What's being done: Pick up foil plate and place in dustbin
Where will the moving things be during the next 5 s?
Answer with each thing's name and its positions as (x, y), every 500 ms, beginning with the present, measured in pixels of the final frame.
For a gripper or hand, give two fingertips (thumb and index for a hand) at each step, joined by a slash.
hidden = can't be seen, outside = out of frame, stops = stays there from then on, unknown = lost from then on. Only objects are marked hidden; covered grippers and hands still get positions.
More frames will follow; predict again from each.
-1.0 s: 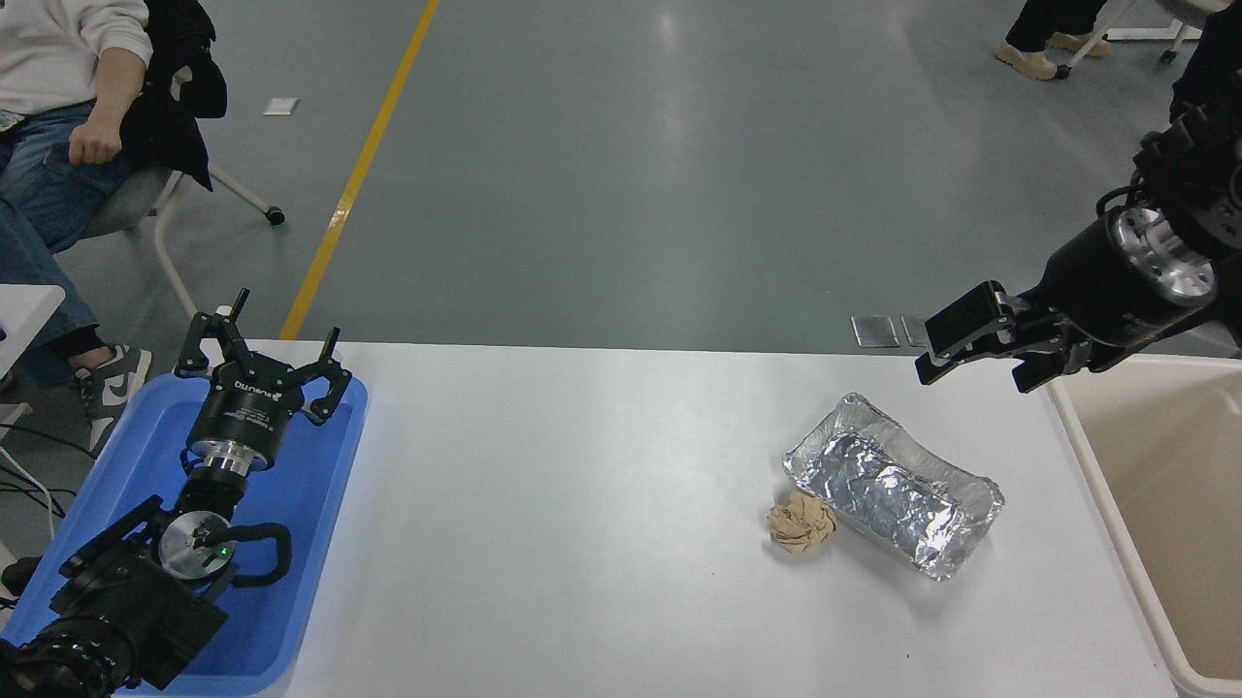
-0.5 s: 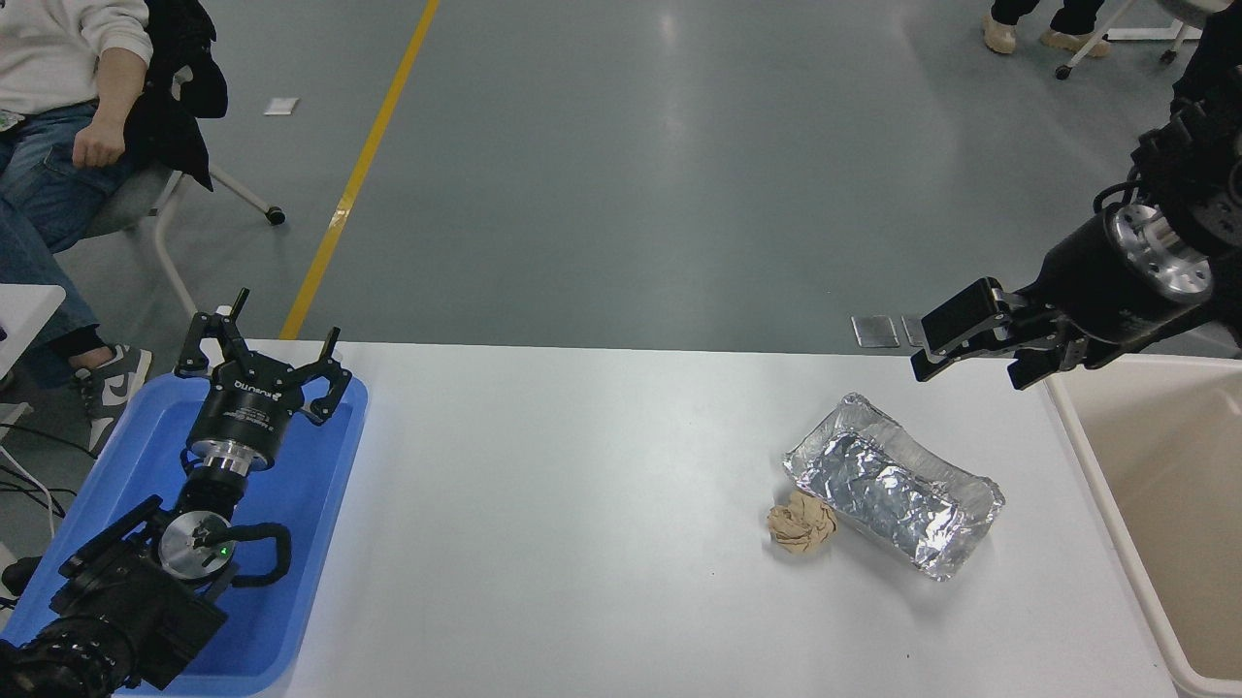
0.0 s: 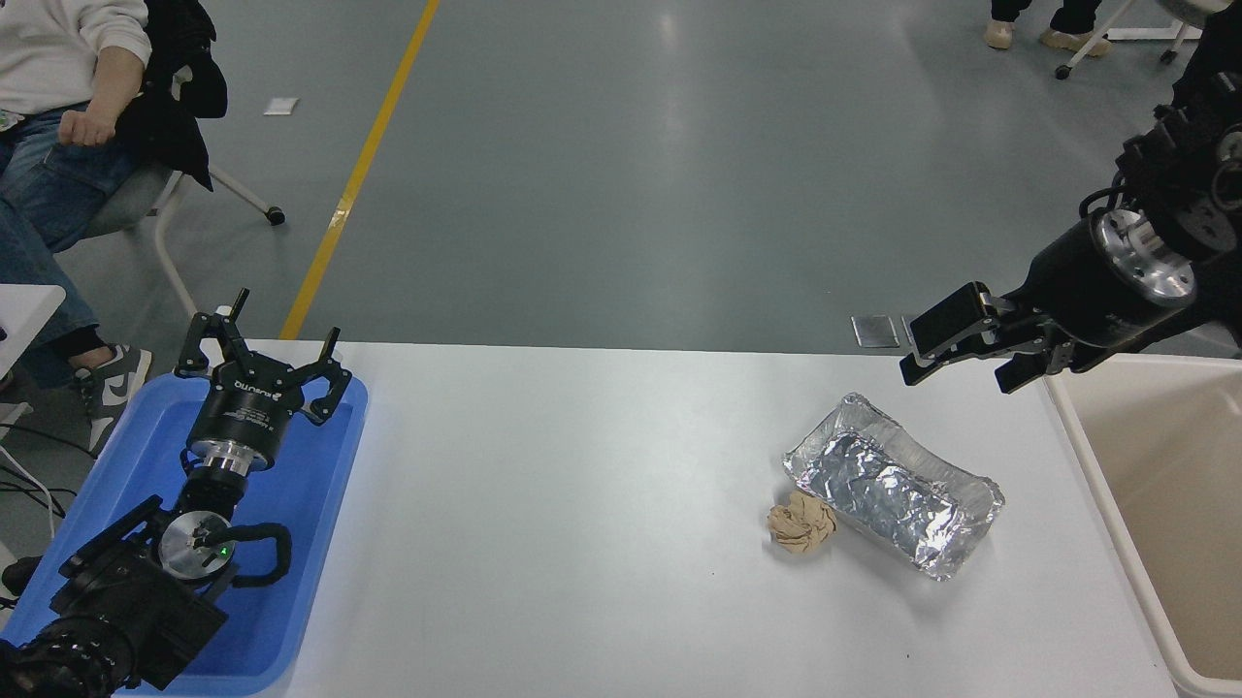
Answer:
foil plate: (893, 487) (893, 487) (893, 487) (893, 487) (893, 487) (894, 487) (899, 493) (911, 507) (921, 481) (970, 413) (1041, 291)
crumpled brown paper ball: (801, 523) (801, 523) (801, 523) (801, 523) (801, 523) (801, 523) (800, 528) (798, 562) (823, 614) (825, 599) (825, 599)
seated person's hand: (60, 134)/(70, 142) (55, 127)/(67, 137) (54, 126)/(66, 136) (74, 154)/(88, 165) (81, 159)/(90, 168) (81, 159)/(89, 166) (76, 157)/(86, 164) (72, 155)/(81, 163) outside outside outside
robot's right gripper: (916, 379)/(1004, 385) (921, 375)/(1009, 382) (960, 379)/(1050, 391) (994, 415)/(1079, 439) (1008, 478)/(1086, 519) (966, 525)/(1028, 567) (983, 547)/(999, 558) (980, 561)/(980, 561) (995, 533)/(995, 533) (1071, 436)/(1071, 436) (1163, 293)/(1163, 293)

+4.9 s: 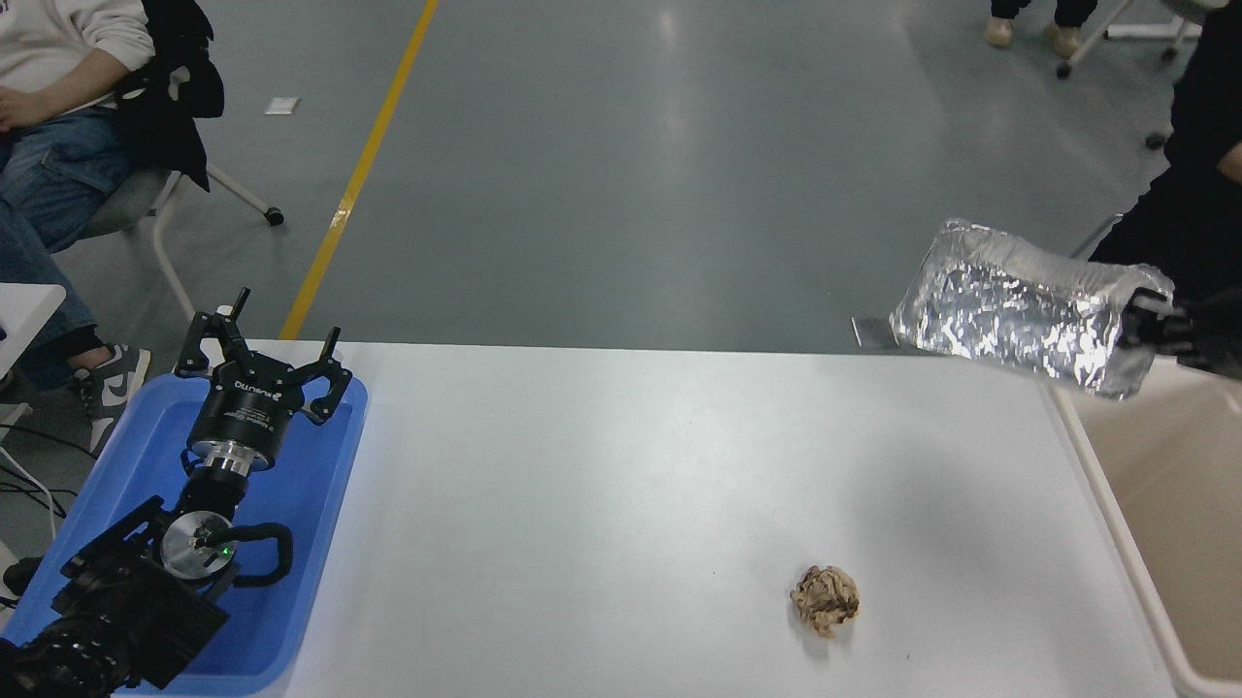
foil plate: (1029, 310) (1092, 214) (1119, 239) (1193, 339) (1218, 419) (1217, 451) (1207, 490) (1190, 523) hidden hidden hidden
robot's right gripper: (1146, 320)/(1146, 320) (1213, 239)/(1213, 239) outside outside outside outside outside outside (1156, 277)/outside (1046, 237)/(1139, 265) (1015, 309)/(1123, 328)

